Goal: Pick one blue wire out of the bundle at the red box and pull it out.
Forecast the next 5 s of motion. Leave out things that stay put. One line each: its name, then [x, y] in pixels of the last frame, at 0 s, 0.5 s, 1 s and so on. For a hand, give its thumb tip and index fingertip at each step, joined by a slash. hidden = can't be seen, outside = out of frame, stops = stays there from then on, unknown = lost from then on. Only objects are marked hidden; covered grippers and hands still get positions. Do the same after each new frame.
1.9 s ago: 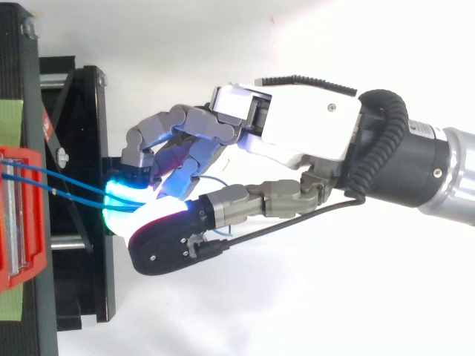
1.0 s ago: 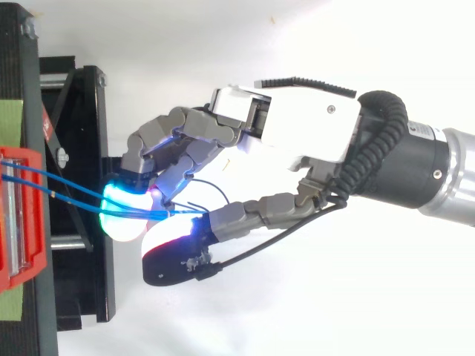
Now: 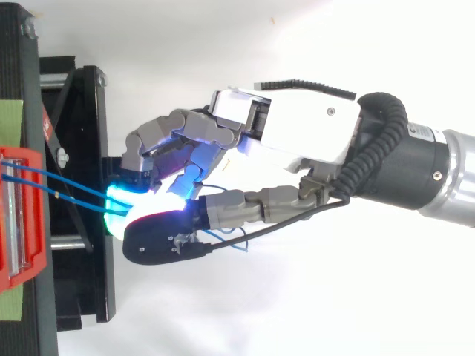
blue wire: [131, 205] [133, 207] [134, 207] [132, 206] [131, 204] [126, 200] [129, 195] [128, 200] stops
blue wire with a pale tag: [110, 211] [110, 214] [110, 216] [105, 220] [99, 225] [91, 223] stops
robot hand with glowing fingertips: [124, 236]/[126, 237] [130, 246]/[132, 237] [133, 250]/[134, 237] [139, 258]/[133, 236] [146, 268]/[131, 235] [141, 275]/[121, 228] [127, 244]/[130, 229] [123, 236]/[124, 227] [127, 240]/[128, 231] [129, 243]/[128, 232] [130, 239]/[128, 229]

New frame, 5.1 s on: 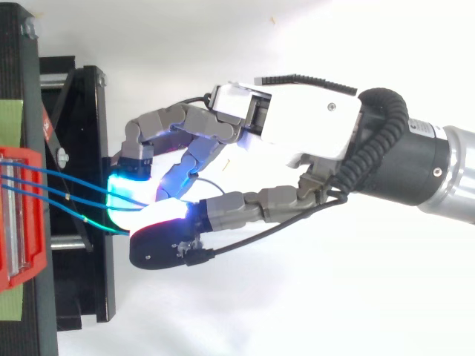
blue wire: [129, 200] [129, 200] [129, 191] [130, 175] [131, 158] [134, 147] [137, 136] [137, 144] [137, 152] stops
blue wire with a pale tag: [117, 208] [116, 208] [116, 199] [118, 183] [119, 168] [121, 156] [123, 145] [125, 153] [126, 161] stops
robot hand with glowing fingertips: [130, 237]/[128, 228] [129, 236]/[124, 227] [127, 225]/[123, 217] [127, 208]/[124, 198] [127, 190]/[125, 179] [128, 177]/[126, 168] [128, 165]/[127, 156] [133, 167]/[135, 165] [137, 169]/[142, 173] [138, 164]/[142, 169] [140, 158]/[141, 162]

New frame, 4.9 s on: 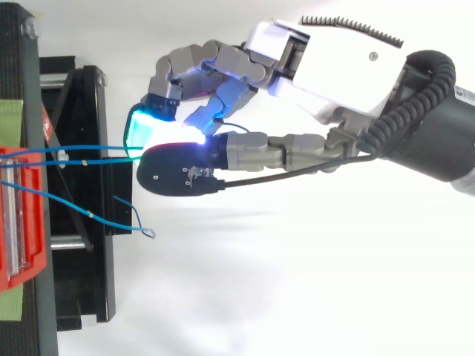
blue wire: [137, 148] [137, 148] [136, 150] [135, 153] [134, 157] [134, 187] [135, 197] stops
blue wire with a pale tag: [126, 160] [128, 162] [123, 174] [105, 221] [108, 220] [106, 224] [103, 228] stops
robot hand with glowing fingertips: [139, 158]/[141, 163] [143, 158]/[142, 159] [142, 160]/[140, 159] [144, 168]/[137, 162] [143, 168]/[137, 165] [140, 188]/[132, 199] [144, 179]/[135, 211] [142, 188]/[140, 213] [149, 227]/[147, 217] [148, 226]/[145, 217] [145, 215]/[143, 217]

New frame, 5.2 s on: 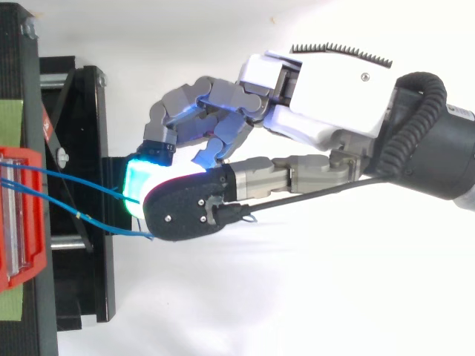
blue wire: [135, 201] [134, 201] [134, 205] [135, 205] [135, 205] [134, 211] [133, 221] [133, 221] [132, 222] [132, 224] [135, 225]
robot hand with glowing fingertips: [143, 208]/[142, 217] [154, 240]/[148, 220] [151, 237]/[145, 220] [151, 236]/[145, 220] [151, 236]/[145, 220] [151, 241]/[146, 226] [151, 247]/[146, 234] [151, 247]/[145, 234] [151, 246]/[143, 234] [152, 248]/[143, 236] [165, 249]/[156, 236]

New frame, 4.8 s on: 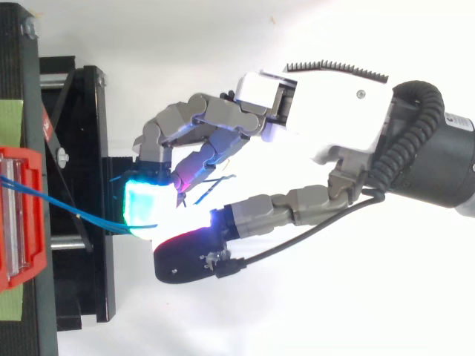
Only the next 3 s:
blue wire: [132, 226] [140, 223] [147, 210] [146, 199] stops
robot hand with glowing fingertips: [154, 251]/[145, 237] [181, 248]/[174, 235] [199, 234]/[193, 222] [197, 224]/[190, 211] stops

